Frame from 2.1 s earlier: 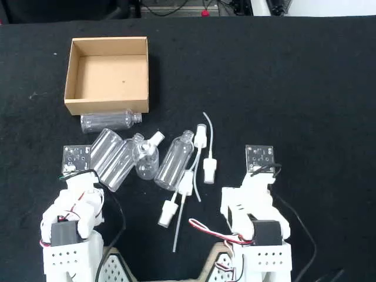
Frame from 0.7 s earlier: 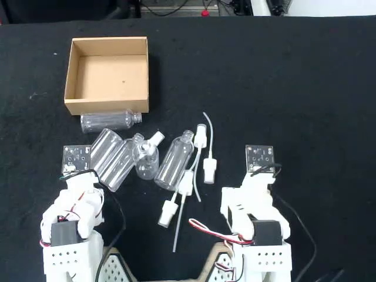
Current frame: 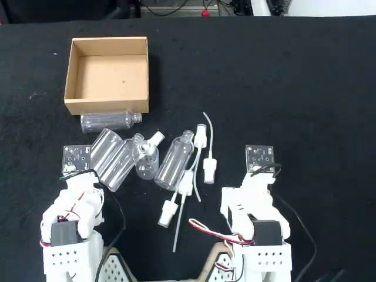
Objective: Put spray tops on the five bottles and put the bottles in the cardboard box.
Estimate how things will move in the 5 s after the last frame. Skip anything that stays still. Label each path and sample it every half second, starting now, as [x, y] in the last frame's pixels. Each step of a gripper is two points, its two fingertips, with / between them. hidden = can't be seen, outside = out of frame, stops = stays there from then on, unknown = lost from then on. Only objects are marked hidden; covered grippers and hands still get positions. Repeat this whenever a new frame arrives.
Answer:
left gripper: [88, 189]/[93, 190] [84, 185]/[89, 186] [67, 169]/[75, 169] [70, 159]/[87, 161] [91, 156]/[118, 164] [113, 153]/[150, 166] [123, 149]/[164, 161] [128, 148]/[167, 159] [131, 150]/[168, 161] stops
right gripper: [243, 184]/[247, 184] [236, 170]/[241, 168] [236, 152]/[243, 150] [236, 144]/[244, 143] [230, 147]/[239, 145] [225, 150]/[233, 148] [222, 152]/[229, 150] stops

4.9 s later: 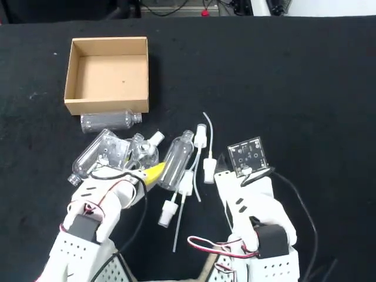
clear plastic bottle: [146, 160] [146, 160] [143, 158] [133, 154] [109, 149] [73, 146] stops
white spray top with tube: [210, 155] [210, 155] [210, 155] [210, 155] [210, 155] [210, 155] [210, 155] hidden hidden [224, 141] [254, 139]
left gripper: [131, 150]/[166, 162] [131, 147]/[165, 158] [131, 145]/[163, 155] [123, 143]/[153, 152] [97, 141]/[127, 147] [60, 141]/[92, 140] stops
right gripper: [222, 153]/[229, 150] [221, 154]/[228, 151] [221, 154]/[228, 152] [221, 154]/[228, 152] [220, 152]/[228, 150] [218, 147]/[229, 145] [185, 164]/[203, 155] [201, 172]/[220, 167] [205, 166]/[218, 164] [227, 158]/[238, 154] [263, 154]/[273, 146]

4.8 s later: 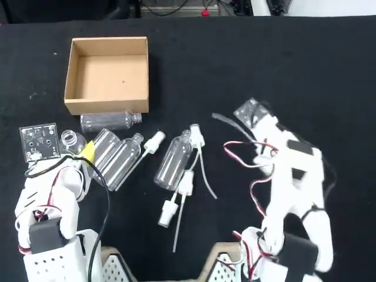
white spray top with tube: [250, 139] [260, 139] [262, 134] [265, 129] [267, 123] [267, 123] [267, 123] hidden hidden hidden [257, 139]
right gripper: [258, 155]/[269, 147] [271, 153]/[280, 145] [272, 149]/[282, 141] [274, 146]/[284, 137] [275, 143]/[286, 133] [271, 118]/[288, 125] [262, 124]/[277, 130] [255, 125]/[271, 128] [249, 126]/[265, 126] [242, 129]/[258, 123] [235, 137]/[245, 126]

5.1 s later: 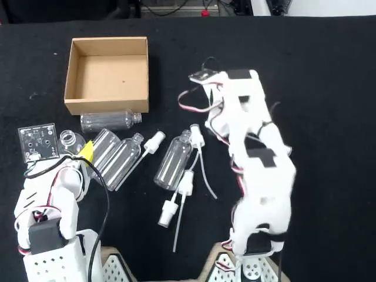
white spray top with tube: [257, 139] [251, 144] [256, 144] [256, 144] [256, 144] [256, 144] [255, 141] [252, 135] [250, 130] [251, 130] [254, 133]
right gripper: [233, 138]/[242, 127] [229, 153]/[237, 140] [268, 149]/[284, 155] [272, 142]/[280, 155] [274, 141]/[280, 155] [277, 141]/[279, 154] [276, 136]/[278, 149] [271, 126]/[276, 138] [268, 119]/[274, 130] [271, 120]/[275, 132] [272, 123]/[277, 130]

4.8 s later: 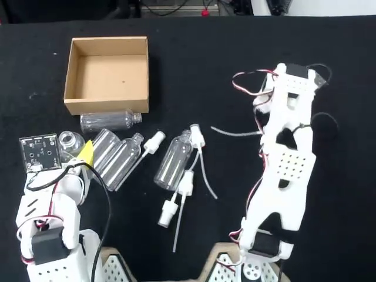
clear plastic bottle: [72, 147] [72, 147] [72, 147] [72, 147] [72, 147] [72, 147] [80, 146] [120, 146] [160, 155] [159, 163] [155, 159]
white spray top with tube: [254, 133] hidden hidden hidden hidden hidden hidden [264, 111] [239, 103] [197, 94] [184, 94]
left gripper: [58, 140]/[90, 139] [58, 140]/[90, 139] [58, 140]/[90, 139] [58, 140]/[90, 139] [58, 140]/[90, 139] [58, 140]/[90, 139] [67, 138]/[100, 139] [108, 135]/[141, 144] [151, 142]/[181, 159] [150, 150]/[180, 166] [146, 147]/[175, 161]
right gripper: [275, 124]/[277, 136] [268, 121]/[277, 120] [264, 125]/[274, 117] [259, 136]/[269, 127] [256, 143]/[266, 135] [256, 140]/[267, 134] [258, 127]/[270, 122] [261, 101]/[276, 98] [236, 87]/[255, 81] [190, 78]/[211, 69] [175, 79]/[197, 69]

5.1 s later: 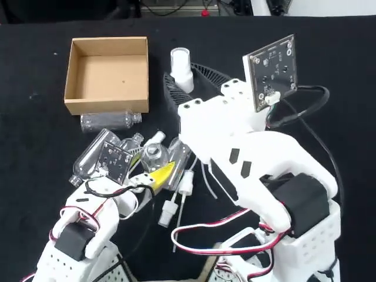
clear plastic bottle: [155, 159] [155, 158] [155, 158] [155, 158] [155, 159] [155, 159] [155, 159] [156, 159] [155, 159] [144, 152] [125, 142]
white spray top with tube: [180, 93] [169, 94] [167, 109] [165, 124] [163, 139] [158, 148] [156, 153] [156, 152] [154, 148] [143, 141] [123, 131]
left gripper: [146, 147]/[175, 161] [145, 147]/[176, 161] [145, 148]/[175, 161] [145, 148]/[175, 161] [145, 148]/[175, 162] [145, 148]/[175, 162] [145, 149]/[175, 162] [146, 149]/[177, 162] [145, 148]/[177, 161] [133, 142]/[166, 153] [111, 133]/[145, 140]
right gripper: [170, 78]/[192, 68] [157, 78]/[178, 69] [156, 96]/[176, 86] [155, 114]/[175, 103] [153, 132]/[173, 120] [148, 141]/[167, 129] [145, 148]/[163, 135] [147, 150]/[168, 133] [151, 154]/[176, 128] [191, 140]/[201, 132] [205, 139]/[212, 137]

